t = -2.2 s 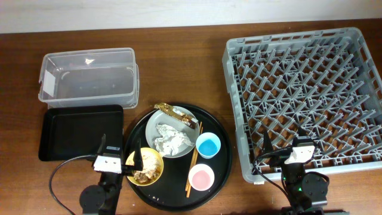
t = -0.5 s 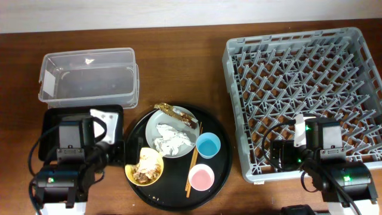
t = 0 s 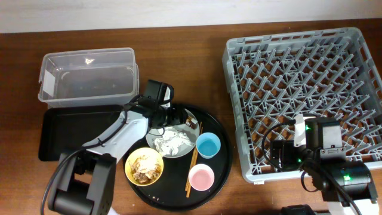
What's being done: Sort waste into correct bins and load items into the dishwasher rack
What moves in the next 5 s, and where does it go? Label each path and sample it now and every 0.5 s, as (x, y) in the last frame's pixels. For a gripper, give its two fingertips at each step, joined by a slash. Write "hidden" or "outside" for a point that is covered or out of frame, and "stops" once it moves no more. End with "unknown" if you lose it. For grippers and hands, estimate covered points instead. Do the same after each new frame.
gold snack wrapper: (177, 115) (178, 116) (148, 103) (119, 90) (90, 77) stops
crumpled white napkin: (172, 140) (172, 140) (171, 141) (170, 141) (169, 141) (146, 112) (123, 82) (119, 76) stops
yellow bowl: (144, 167) (144, 167) (144, 167) (144, 167) (144, 167) (144, 167) (144, 167) (145, 167) (134, 146) (115, 128) (94, 113)
food scraps: (145, 168) (145, 168) (145, 168) (145, 168) (145, 168) (145, 168) (145, 168) (145, 168) (135, 148) (116, 141) (95, 138)
robot's left gripper: (171, 119)/(187, 115) (174, 114)/(182, 112) (186, 121)/(190, 120) (96, 74)/(104, 68) (162, 133)/(182, 136) (125, 74)/(125, 74) (134, 120)/(152, 119) (157, 164)/(171, 164) (160, 164)/(160, 164) (113, 116)/(113, 116) (88, 104)/(88, 104)

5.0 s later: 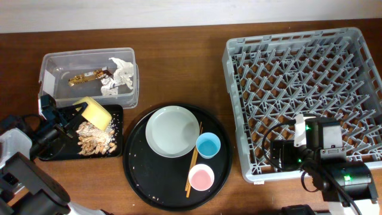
yellow bowl: (94, 113) (108, 118) (148, 122) (164, 127) stops
pink cup: (201, 177) (201, 177) (201, 177) (199, 178) (191, 151) (200, 112) (220, 116) (221, 112) (252, 114) (281, 121) (290, 122)
robot's left gripper: (88, 104)/(88, 104) (87, 103)/(87, 103) (176, 125)/(176, 125) (178, 131)/(193, 137) (182, 176)/(182, 176) (201, 105)/(201, 105) (218, 115)/(218, 115) (216, 119)/(218, 118) (139, 132)/(149, 130) (135, 134)/(146, 132) (154, 130)/(168, 132)
robot's right gripper: (271, 147)/(304, 146) (271, 147)/(304, 146) (271, 147)/(304, 146) (271, 147)/(304, 147) (271, 147)/(304, 147) (222, 126)/(234, 118) (221, 125)/(222, 116) (221, 120)/(222, 114) (290, 113)/(306, 117) (291, 114)/(308, 118) (287, 115)/(314, 121)

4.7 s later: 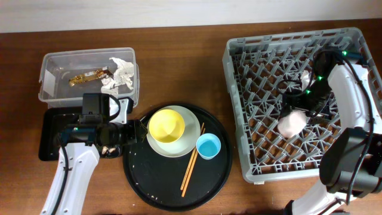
blue cup: (208, 146) (208, 146) (192, 113) (205, 113) (206, 111) (269, 105) (307, 113) (318, 132) (320, 137) (320, 131) (314, 134)
robot's left gripper: (135, 134)/(147, 132) (185, 132)/(199, 139) (185, 116)/(185, 116) (204, 111)/(204, 111) (205, 113)/(205, 113) (179, 120)/(185, 119) (146, 125)/(154, 124) (145, 128)/(153, 126) (145, 131)/(153, 129) stops
robot's right gripper: (281, 117)/(307, 123) (290, 114)/(320, 120) (284, 108)/(315, 115) (209, 122)/(213, 110) (206, 122)/(207, 113) (245, 114)/(255, 111) (312, 100)/(330, 106) (314, 130)/(331, 136) (312, 136)/(329, 143) (313, 127)/(330, 134) (307, 128)/(331, 138)

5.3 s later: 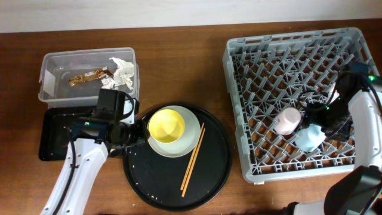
wooden chopstick: (194, 162) (194, 162) (194, 162) (194, 162) (195, 162) (200, 161) (218, 152) (248, 126) (251, 131) stops
wooden chopstick: (192, 156) (192, 156) (192, 156) (192, 156) (192, 156) (194, 157) (198, 157) (198, 157) (204, 149) (234, 121) (251, 130)
robot's left gripper: (139, 137)/(149, 135) (95, 152)/(119, 142) (95, 152)/(118, 141) (95, 152)/(118, 141) (95, 152)/(118, 141) (95, 153)/(118, 141) (97, 152)/(120, 141) stops
robot's right gripper: (303, 127)/(327, 137) (211, 130)/(234, 124) (191, 168)/(213, 164) (202, 170)/(223, 168) (193, 162)/(216, 159) (197, 165)/(216, 163) (220, 142)/(221, 142) (247, 126)/(259, 124) (195, 167)/(208, 163) (248, 123)/(248, 123) (234, 105)/(248, 102)

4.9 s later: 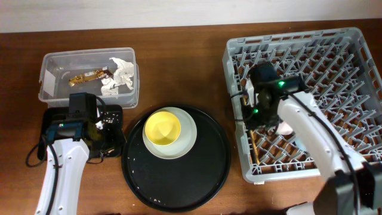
yellow bowl: (163, 128) (164, 130) (168, 137) (226, 101) (297, 55) hidden (276, 76) (276, 76) hidden (276, 76) (276, 76)
grey plate: (169, 133) (169, 133) (169, 133) (169, 133) (169, 133) (169, 133) (169, 133) (168, 135) (283, 70) hidden (273, 101)
robot's right gripper: (248, 125)/(257, 123) (176, 136)/(187, 132) (184, 131)/(185, 131) (307, 38)/(307, 38) (303, 54)/(303, 54) (276, 68)/(305, 66) (185, 134)/(204, 129) (194, 138)/(194, 138) (306, 83)/(306, 83) (319, 79)/(319, 79) (300, 97)/(301, 97)

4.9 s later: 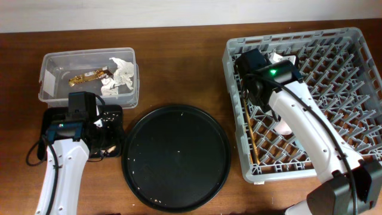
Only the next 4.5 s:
robot's left gripper: (95, 149)/(122, 136) (95, 149)/(122, 137) (95, 150)/(122, 137) (103, 147)/(135, 143) (95, 152)/(130, 150) (96, 152)/(130, 150) (96, 152)/(131, 150) (96, 152)/(131, 151) (94, 130)/(128, 130) (103, 136)/(135, 137)
robot's right gripper: (296, 94)/(296, 94) (298, 100)/(298, 100) (267, 103)/(297, 106) (258, 108)/(290, 105) (262, 130)/(294, 127) (270, 126)/(303, 121) (259, 132)/(289, 128) stops

